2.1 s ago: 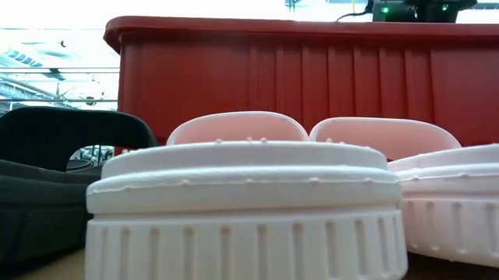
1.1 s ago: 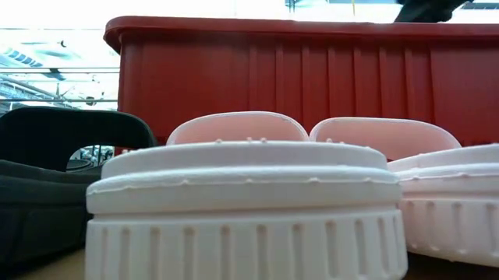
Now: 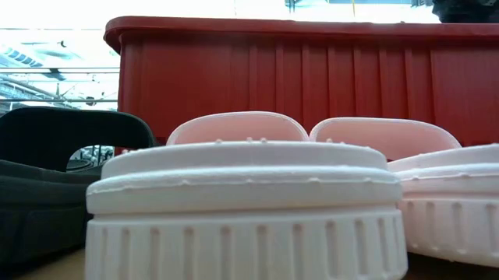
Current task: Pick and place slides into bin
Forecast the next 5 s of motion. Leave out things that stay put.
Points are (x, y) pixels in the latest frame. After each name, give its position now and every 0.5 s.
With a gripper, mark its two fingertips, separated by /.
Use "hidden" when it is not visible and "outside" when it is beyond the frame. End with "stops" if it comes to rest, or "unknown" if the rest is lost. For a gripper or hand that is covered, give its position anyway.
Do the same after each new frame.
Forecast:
red plastic bin: (327, 107) (320, 107) (290, 107) (274, 107) stops
black robot gripper: (468, 89)/(483, 89) (468, 93)/(483, 93) (455, 96)/(471, 96) (444, 95)/(471, 95) (421, 51)/(455, 64) (402, 12)/(441, 37) outside outside outside outside outside

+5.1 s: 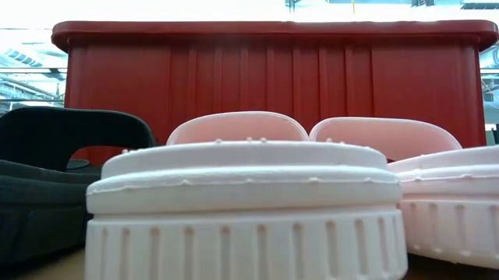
pink slide sandal: (429, 191) (429, 191) (429, 191) (431, 186) (433, 181) (435, 176) (394, 67) hidden hidden hidden hidden

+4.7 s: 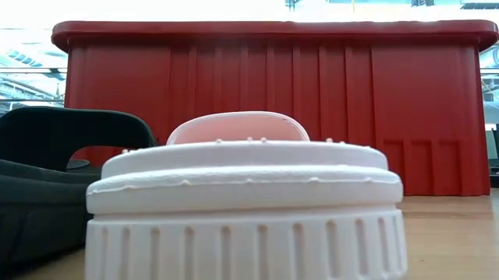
black robot gripper: outside outside (324, 51)/(338, 51) (338, 83)/(351, 83) (333, 107)/(345, 107) (330, 126)/(343, 126) (329, 142)/(342, 142) (327, 152)/(342, 152) (323, 147)/(345, 147) (316, 132)/(351, 133) (316, 111)/(351, 116)

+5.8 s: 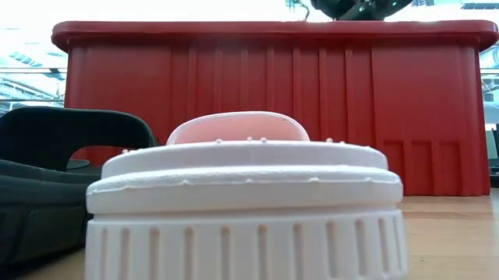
pink slide sandal: (245, 207) (245, 207) (245, 207) (245, 207) (245, 207) (245, 207) (245, 207) (245, 205) (249, 178) (263, 89) (273, 70)
black robot gripper: (316, 78)/(351, 89) (297, 25)/(312, 26) outside outside outside outside outside (264, 72)/(246, 52) (264, 146)/(259, 136) outside outside

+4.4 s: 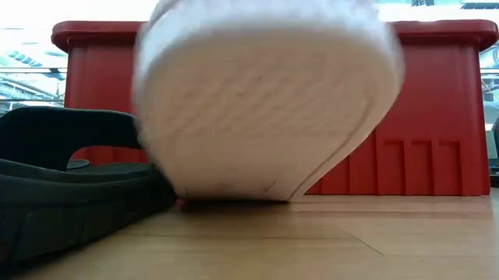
pink slide sandal: (260, 93) (271, 74) (253, 44) (217, 16) hidden hidden hidden (288, 19) hidden hidden hidden
black robot gripper: outside outside outside outside outside outside outside (308, 29)/(320, 29) (342, 72)/(355, 72) (347, 101)/(359, 101) (350, 111)/(369, 111)

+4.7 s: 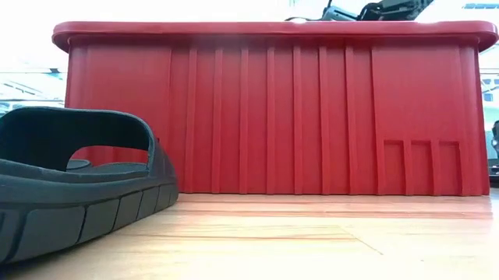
black robot gripper: (351, 109)/(363, 109) (349, 113)/(373, 113) (355, 95)/(390, 95) (349, 61)/(391, 69) (300, 21)/(339, 43) outside outside outside outside outside outside

